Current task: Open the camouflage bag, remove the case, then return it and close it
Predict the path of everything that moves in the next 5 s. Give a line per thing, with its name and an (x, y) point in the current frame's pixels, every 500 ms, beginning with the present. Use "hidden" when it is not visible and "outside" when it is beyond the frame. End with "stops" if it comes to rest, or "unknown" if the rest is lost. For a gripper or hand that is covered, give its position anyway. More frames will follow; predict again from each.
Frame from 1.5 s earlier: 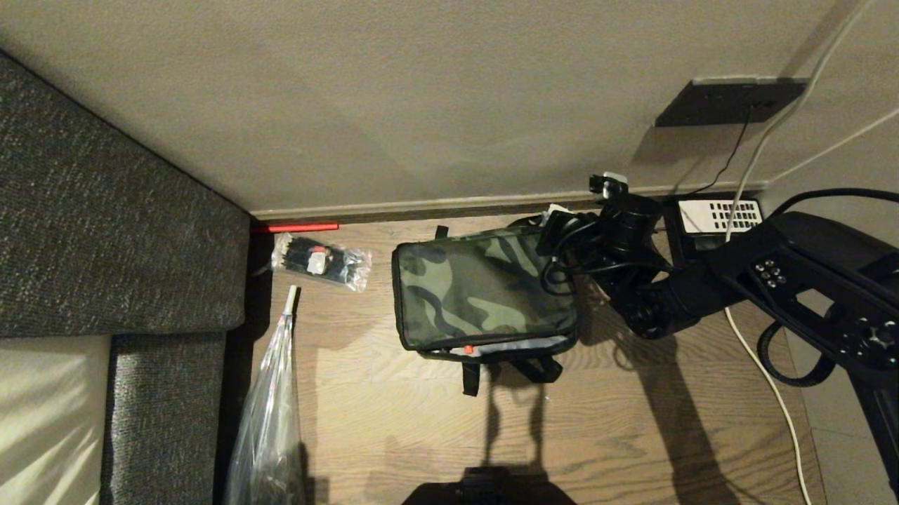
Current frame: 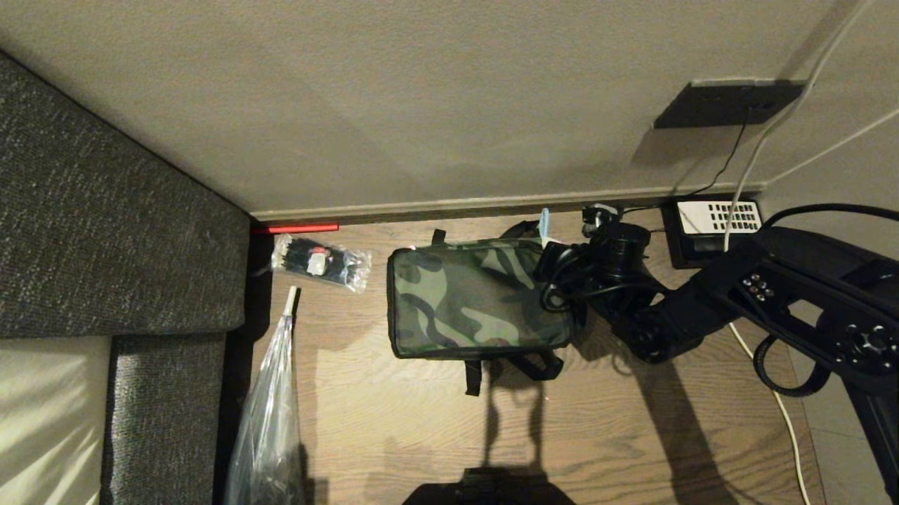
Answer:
robot's right gripper: (551, 252) (553, 284) (552, 295) (564, 258) (583, 245) (569, 239) (548, 229) (550, 246) (556, 246) (584, 236) (604, 289)

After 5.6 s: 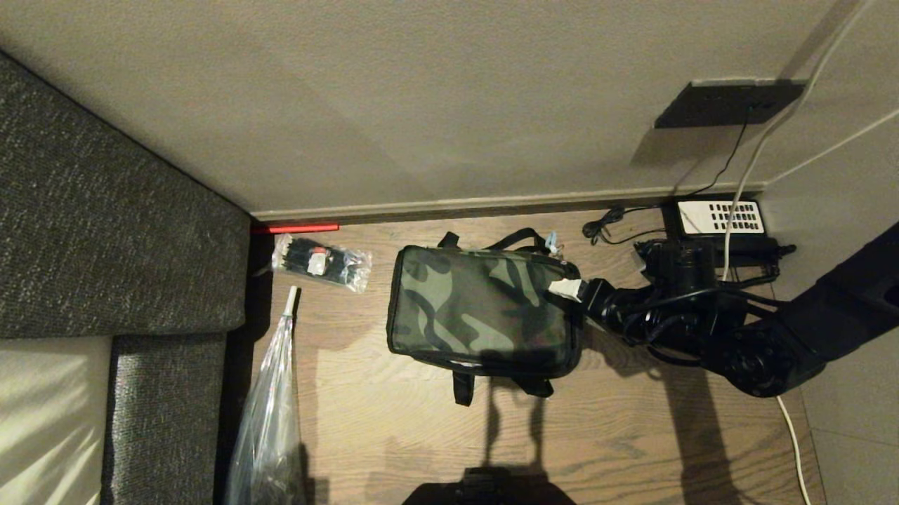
camouflage bag: (485, 310) (485, 310) (482, 309) (481, 309) (482, 307) (483, 306) (488, 304) (490, 290) (492, 273) (493, 265) (493, 262)
robot's right gripper: (577, 301) (564, 306) (557, 307) (549, 305) (547, 292) (550, 268) (559, 238) (578, 210) (593, 188) (605, 184) (639, 187)

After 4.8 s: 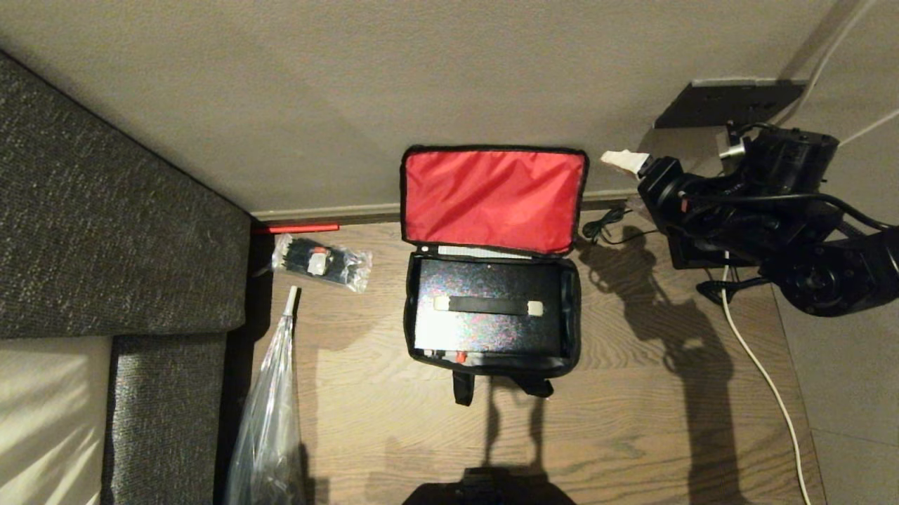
robot's right gripper: (631, 178) (649, 211) (696, 302) (880, 434) outside outside stops

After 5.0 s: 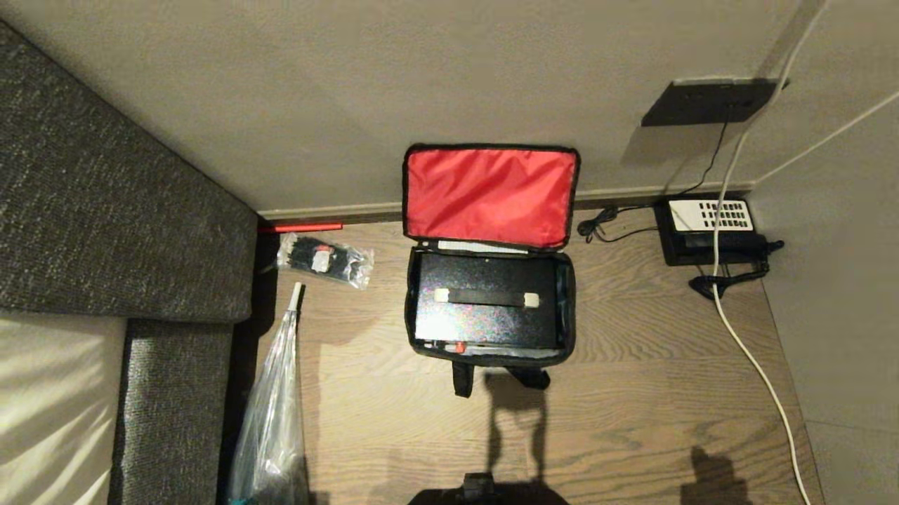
camouflage bag: (490, 257) (488, 274) (486, 285) stops
black case with handle: (486, 302) (484, 315) (483, 323) stops
robot's right gripper: outside outside outside outside outside (888, 387) (644, 299) (559, 344) (539, 332) (511, 322) (498, 326)

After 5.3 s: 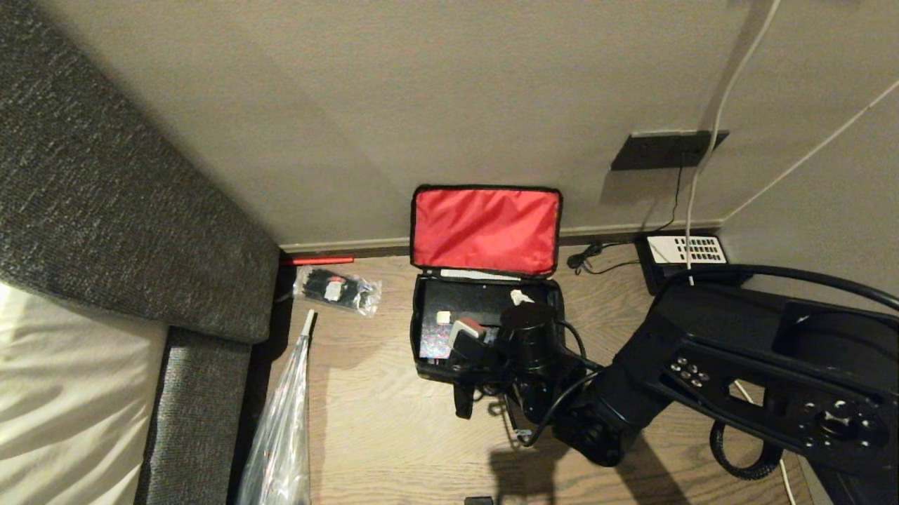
camouflage bag: (486, 286) (486, 286) (486, 286) (488, 272) (489, 262) stops
black case with handle: (483, 324) (483, 324) (483, 324) (485, 313) (486, 306) stops
robot's right gripper: (502, 324) (510, 320) (515, 317) (515, 317) (513, 317) (508, 319) (505, 298) (494, 300) (499, 309) (492, 298) (490, 297)

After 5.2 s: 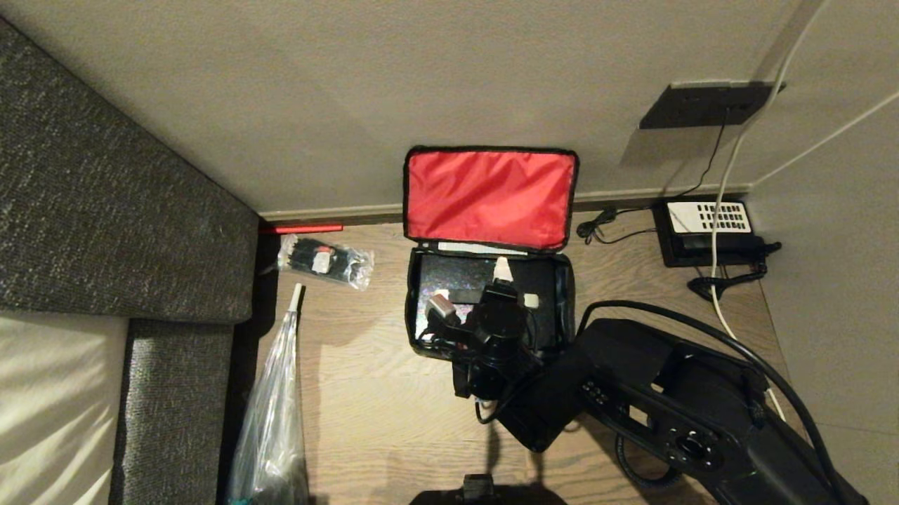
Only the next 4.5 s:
camouflage bag: (490, 257) (490, 255) (490, 254) (493, 252) (499, 250) (504, 247) (502, 241) (499, 234) (492, 234) (483, 237)
black case with handle: (486, 302) (486, 299) (486, 297) (489, 294) (493, 291) (497, 288) (494, 281) (490, 274) (485, 271) (480, 272)
robot's right gripper: (490, 291) (494, 279) (496, 278) (497, 276) (497, 279) (498, 276) (492, 274) (484, 259) (479, 241) (474, 242)

